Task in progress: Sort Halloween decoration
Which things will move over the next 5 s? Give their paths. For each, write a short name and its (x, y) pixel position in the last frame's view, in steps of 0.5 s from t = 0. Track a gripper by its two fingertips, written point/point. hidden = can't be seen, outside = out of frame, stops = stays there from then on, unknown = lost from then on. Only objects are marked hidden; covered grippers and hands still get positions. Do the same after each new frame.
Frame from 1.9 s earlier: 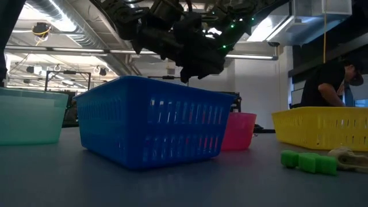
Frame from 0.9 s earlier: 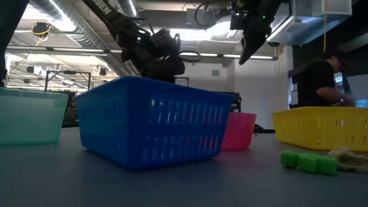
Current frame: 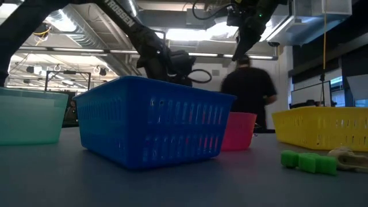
robot's left gripper: (178, 130)/(174, 130) (175, 135)/(171, 136) (171, 141)/(168, 142) (174, 135)/(173, 135) (186, 112)/(186, 112) (157, 103)/(157, 102) (128, 95)/(128, 94) (101, 108)/(100, 107) (102, 109)/(101, 109) (120, 98)/(121, 95) (140, 76)/(142, 71)

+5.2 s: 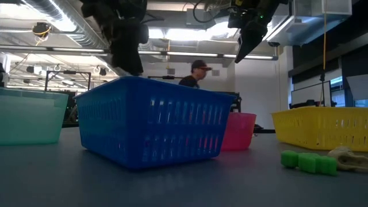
robot's left gripper: (138, 78)/(141, 73) (143, 82)/(145, 76) (148, 77)/(151, 71) stops
robot's right gripper: (237, 61)/(236, 62) (243, 69)/(242, 70) (240, 99)/(244, 99) (249, 116)/(256, 116) (249, 121)/(256, 123) (247, 123)/(255, 125) (245, 133)/(253, 134) (248, 139)/(256, 140) (250, 140)/(256, 140) (251, 140)/(255, 140) (245, 123)/(249, 124)

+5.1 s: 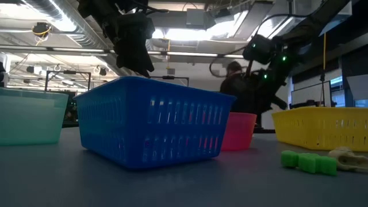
small purple toy spider: hidden (242, 77) (276, 83) (316, 91) hidden hidden hidden hidden hidden hidden hidden
robot's left gripper: (149, 77)/(152, 71) (149, 77)/(152, 71) (149, 75)/(151, 68) (157, 60)/(157, 50) (168, 28)/(166, 14) (165, 22)/(163, 8) stops
robot's right gripper: (243, 118)/(246, 119) (234, 80)/(236, 84) (295, 81)/(293, 86) (320, 89)/(315, 93) (326, 86)/(318, 94) (351, 55)/(329, 78) outside outside outside outside outside

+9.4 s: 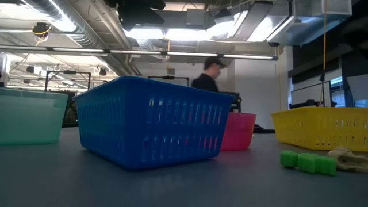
robot's left gripper: (164, 22)/(162, 8) (166, 15)/outside (163, 7)/outside (165, 17)/(167, 1) (165, 25)/(171, 7) (134, 8)/outside outside outside outside (152, 10)/outside (173, 40)/(177, 33)
robot's right gripper: outside (288, 66)/(287, 66) (234, 58)/(233, 58) (195, 59)/(195, 59) (173, 36)/(173, 35) (133, 14)/(133, 14) (68, 26)/(68, 26) (41, 46)/(43, 45) (44, 62)/(54, 58) (174, 49)/(167, 48) (238, 29)/(230, 32)

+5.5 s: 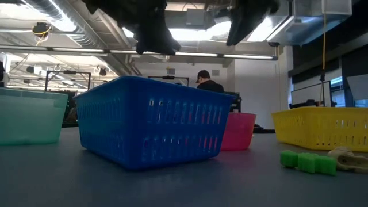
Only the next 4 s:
robot's left gripper: (176, 54)/(179, 49) (178, 92)/(180, 90) (172, 120)/(172, 121) (172, 127)/(170, 130) (172, 136)/(169, 138) (166, 139)/(165, 140) (165, 140)/(165, 140) (165, 140)/(165, 140) (166, 136)/(166, 136)
robot's right gripper: (232, 46)/(228, 46) (201, 60)/(200, 60) (192, 64)/(192, 65) stops

